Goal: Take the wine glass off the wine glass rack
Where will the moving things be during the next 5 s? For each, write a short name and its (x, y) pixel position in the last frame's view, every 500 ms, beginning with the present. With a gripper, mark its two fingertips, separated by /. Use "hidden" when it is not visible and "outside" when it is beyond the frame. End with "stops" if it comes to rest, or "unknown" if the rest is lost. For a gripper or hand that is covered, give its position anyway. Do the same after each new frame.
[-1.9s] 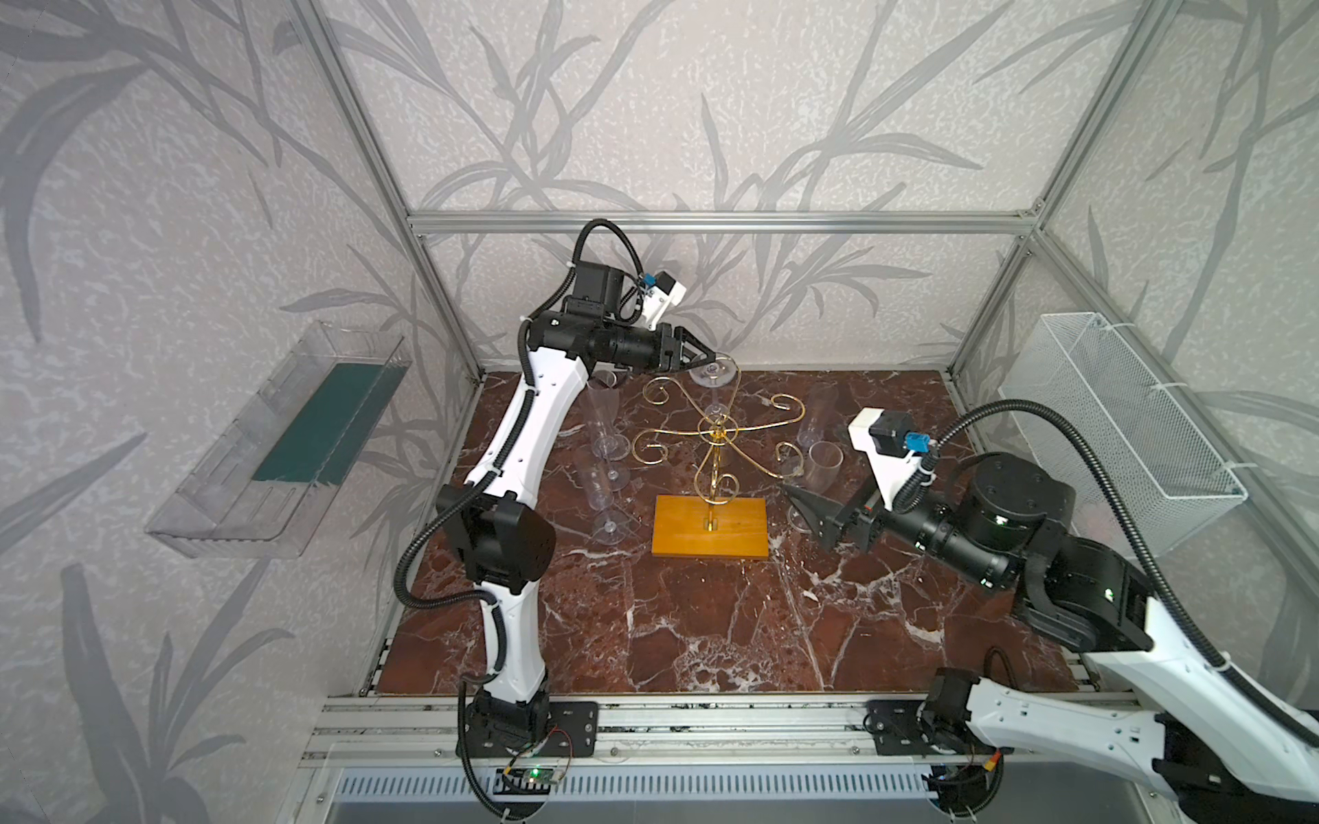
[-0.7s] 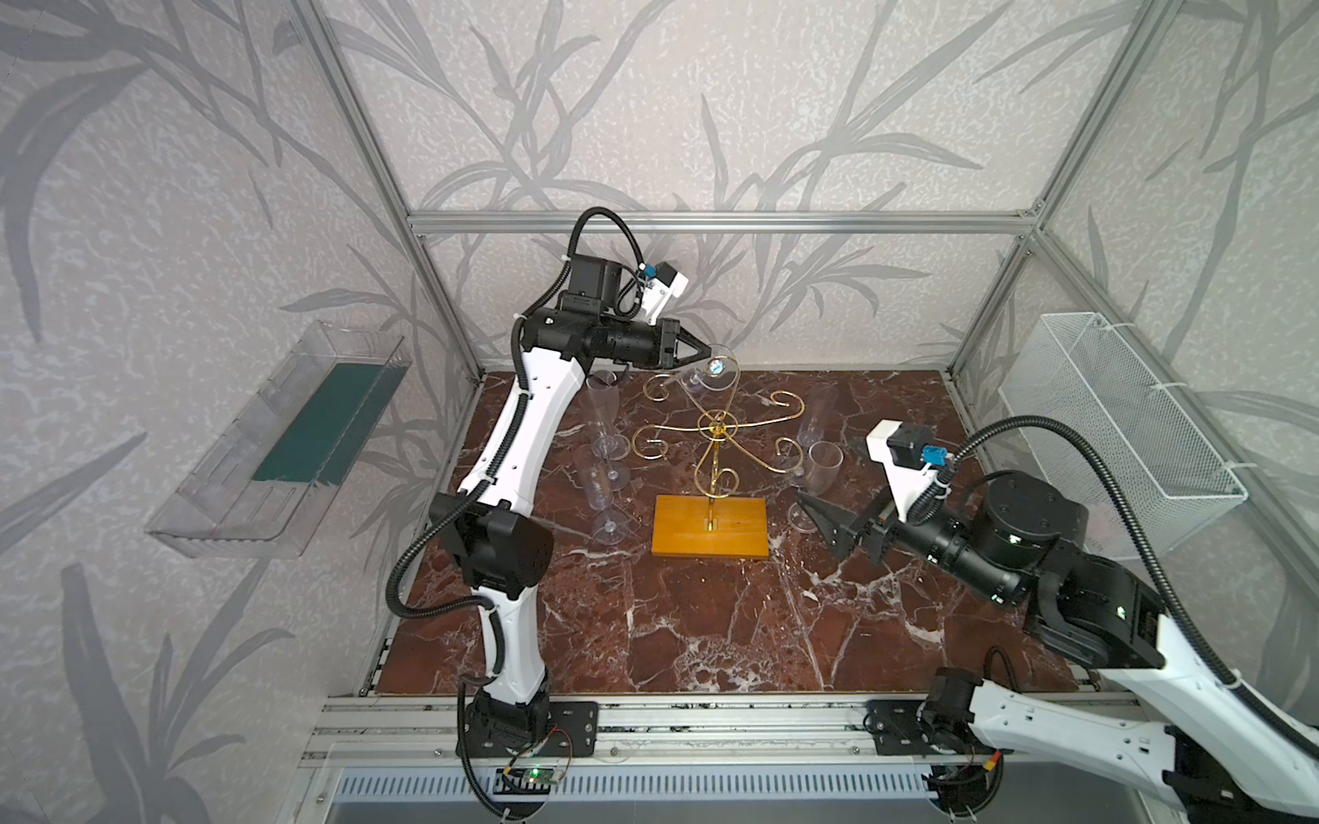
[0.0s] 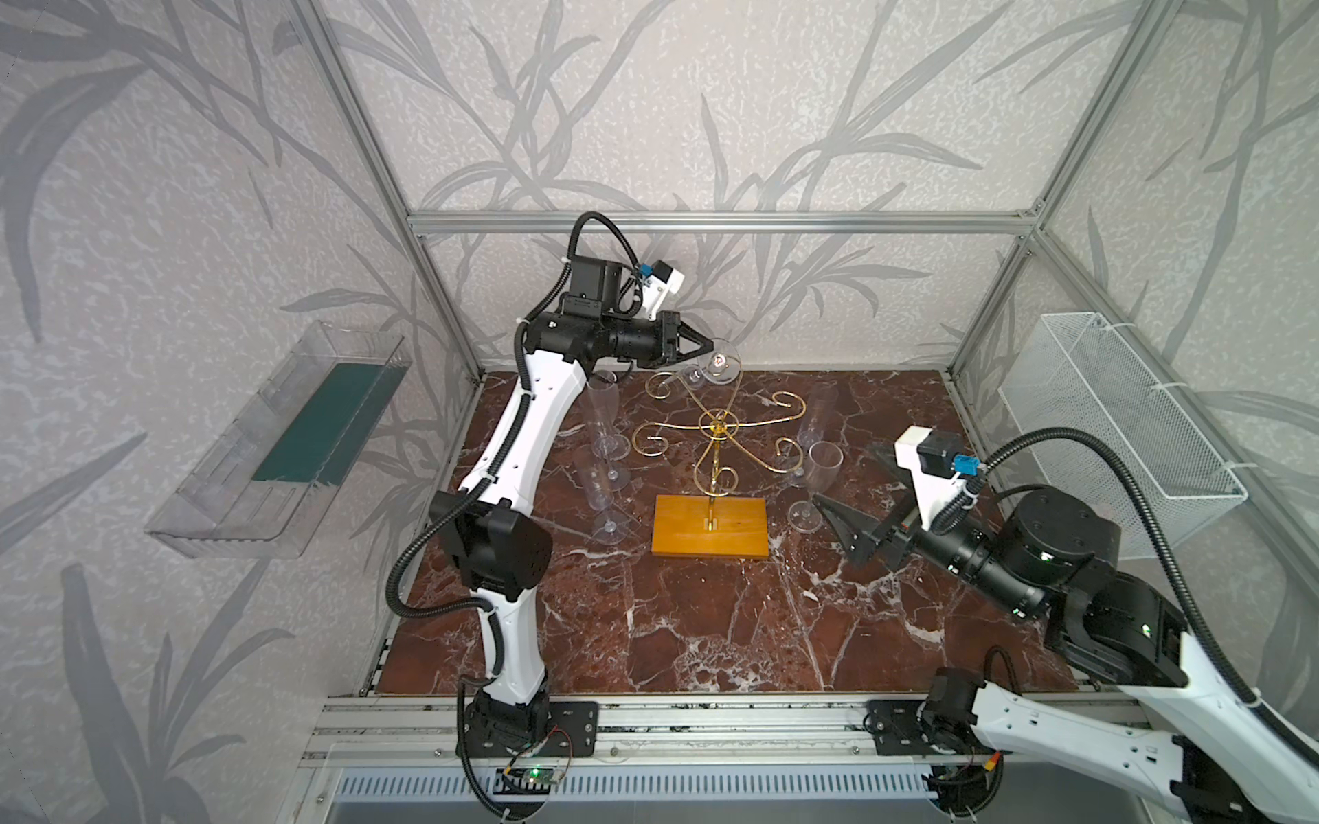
clear wine glass: (715, 389) (713, 376) (717, 377) (721, 380) (708, 381) (680, 364) (661, 338) (694, 339) (750, 352) stops
left gripper: (715, 348)/(715, 342) (725, 341)/(725, 335) (733, 344)/(733, 338) (737, 347)/(737, 341) (724, 349)/(724, 343) (704, 337)/(704, 330) (698, 341)/(697, 333) (728, 398)/(723, 389) (771, 472)/(763, 463) stops
right gripper: (810, 494)/(870, 451) (819, 494)/(875, 451) (824, 493)/(880, 451) (830, 494)/(886, 451) (833, 493)/(889, 451) (834, 485)/(893, 446) (833, 461)/(897, 430) (801, 432)/(856, 397) (754, 404)/(791, 358) (748, 405)/(772, 377) (741, 406)/(752, 396)

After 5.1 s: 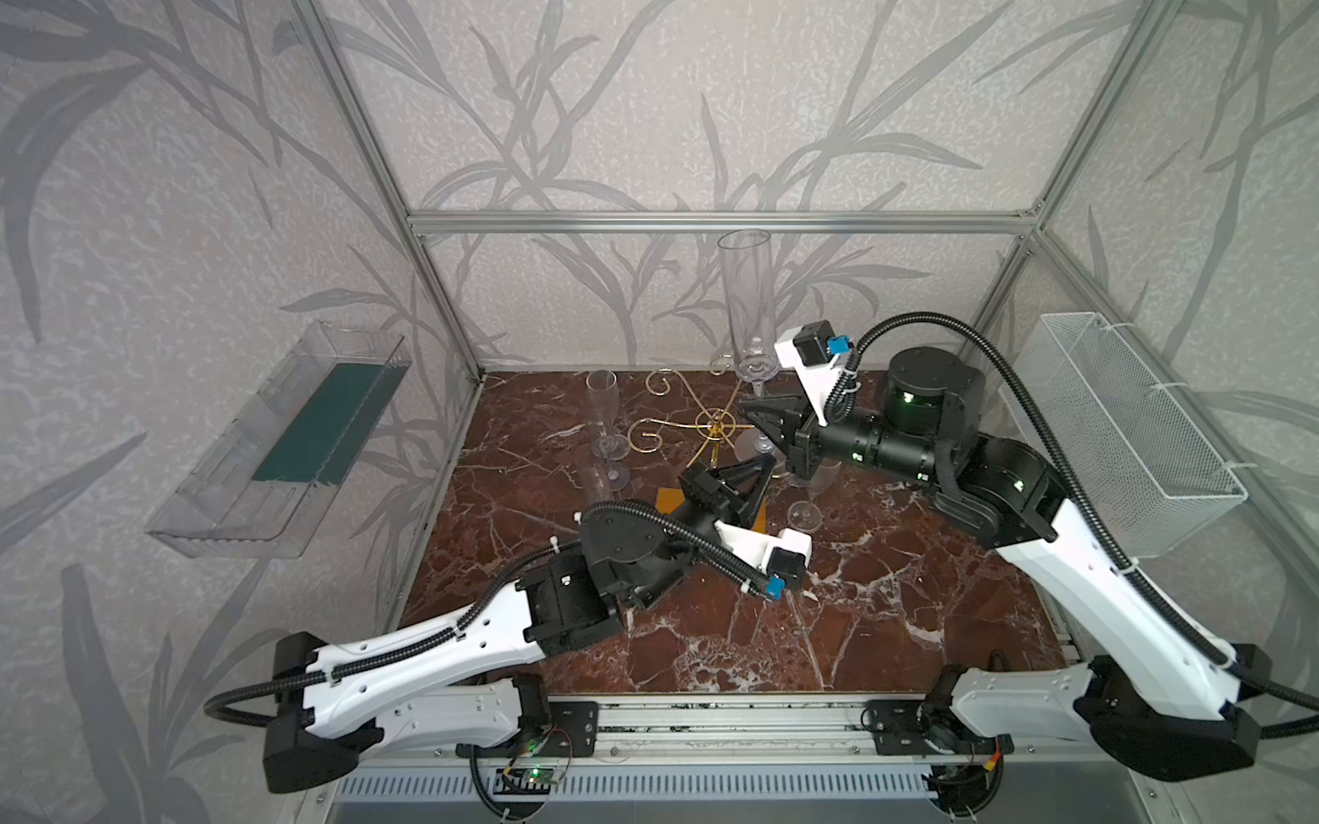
clear wine glass: (750, 342) (779, 346) (810, 385) (778, 442) (765, 463) (754, 476) (740, 505) (682, 546) (669, 578) (723, 582) (762, 568)
left gripper: (775, 463)/(767, 455) (728, 480)/(688, 431) (729, 494)/(676, 414) (748, 463)/(707, 390) (783, 457)/(734, 406) (779, 441)/(748, 418) (765, 472)/(738, 457) (710, 512)/(681, 504) (700, 548)/(677, 527) (757, 564)/(739, 536) (799, 564)/(774, 538)
right gripper: (740, 406)/(748, 400) (763, 410)/(773, 404) (784, 444)/(794, 436) (760, 494)/(773, 486) (758, 517)/(769, 507) (754, 525)/(765, 515) (754, 536)/(804, 501) (795, 514)/(844, 475) (841, 493)/(888, 454) (870, 488)/(925, 457) (893, 486)/(953, 457)

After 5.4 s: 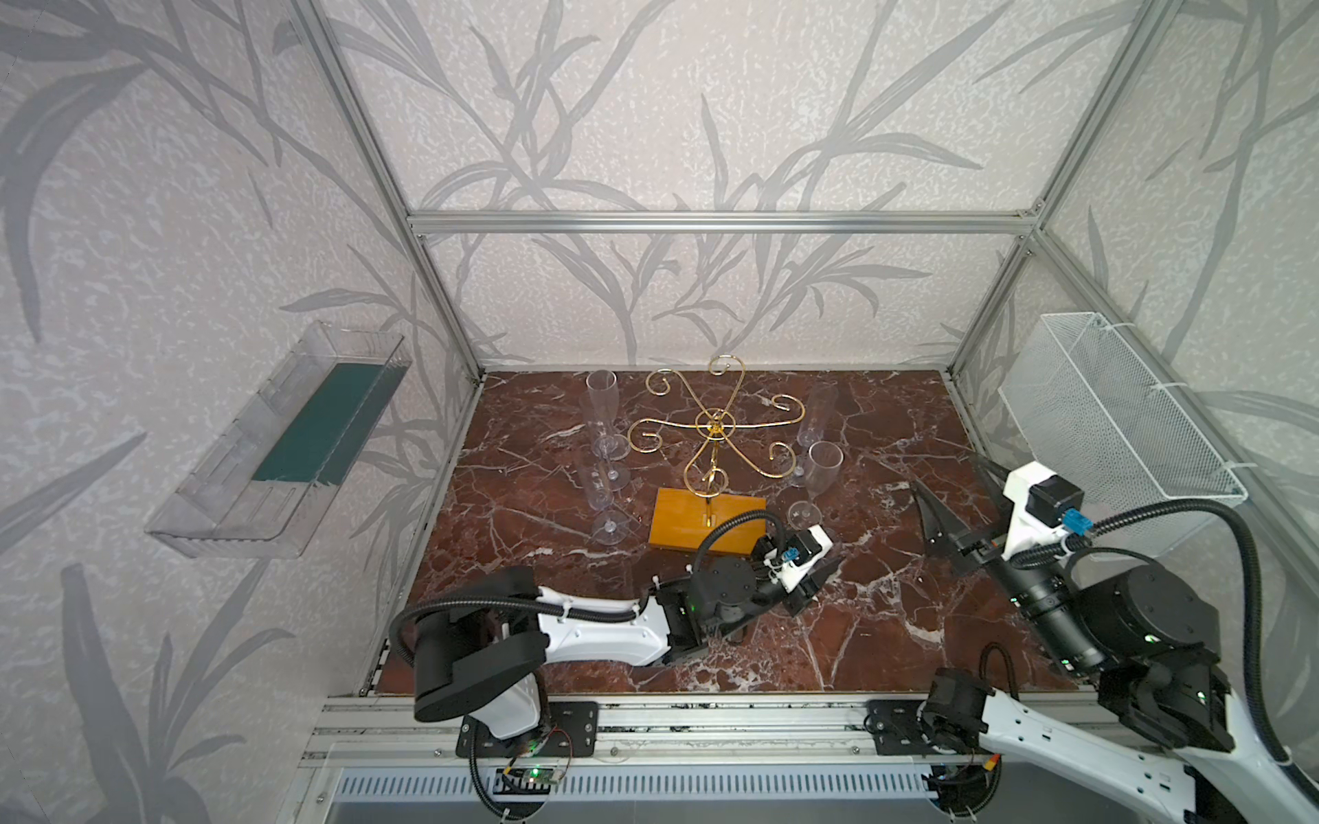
clear wine glass: (794, 556) (809, 541) (814, 533) stops
left gripper: (833, 564)/(802, 540) (846, 544)/(809, 521) (847, 536)/(805, 510) (850, 541)/(800, 501) (861, 537)/(797, 493) (862, 542)/(795, 497) (843, 579)/(785, 525) (765, 592)/(713, 517) (700, 501)/(637, 439) (561, 434)/(448, 422) (542, 475)/(467, 469)
right gripper: (911, 484)/(975, 457) (911, 484)/(975, 457) (909, 484)/(971, 459) (909, 484)/(971, 459) (909, 484)/(971, 459) (909, 484)/(971, 459) (909, 484)/(971, 458) (886, 478)/(946, 456) (890, 421)/(948, 412) (922, 422)/(980, 419) (899, 478)/(953, 474)

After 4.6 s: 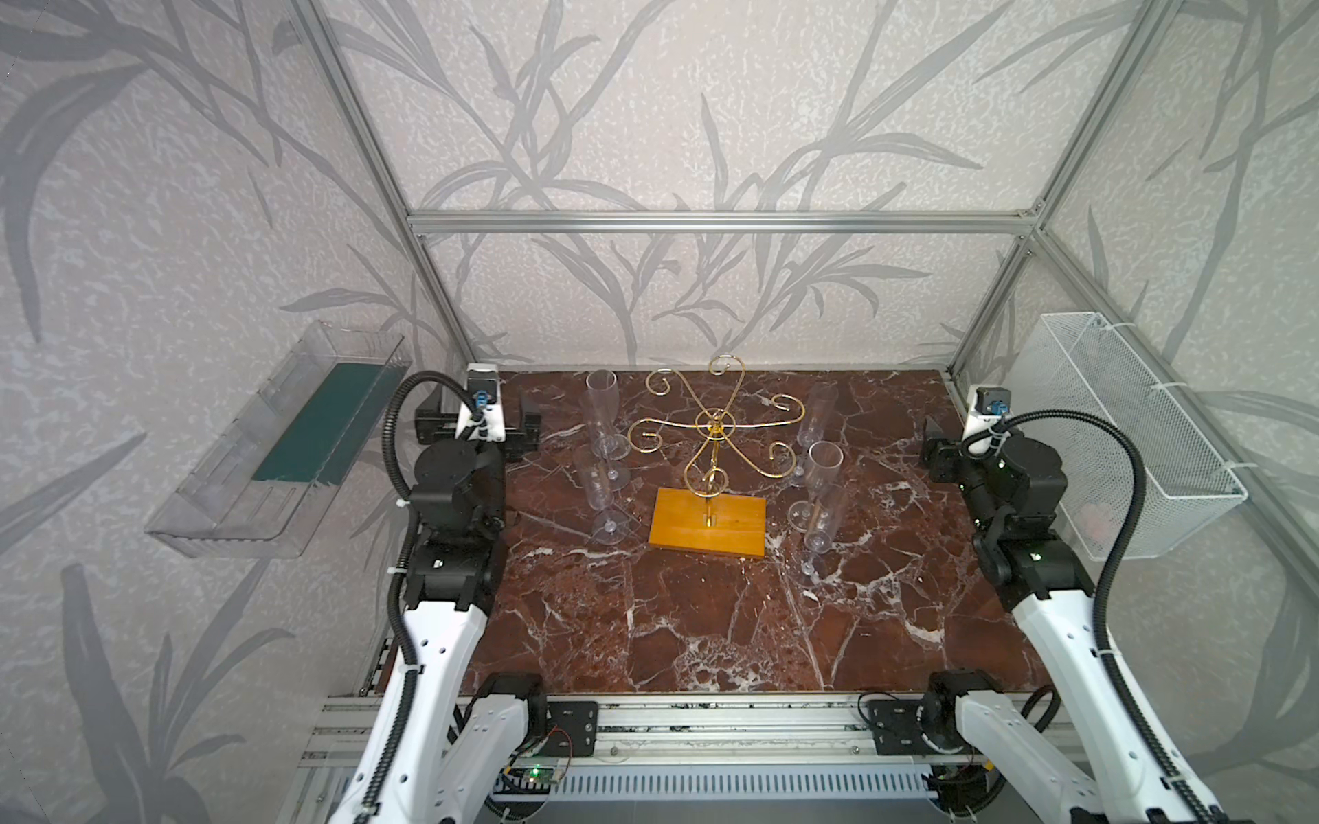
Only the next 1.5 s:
left gripper: (540, 426)/(418, 422) (542, 482)/(474, 476) (563, 484)/(509, 480) (572, 481)/(520, 477)
right gripper: (927, 424)/(985, 422) (894, 486)/(948, 482) (851, 494)/(899, 488) (850, 496)/(894, 488)

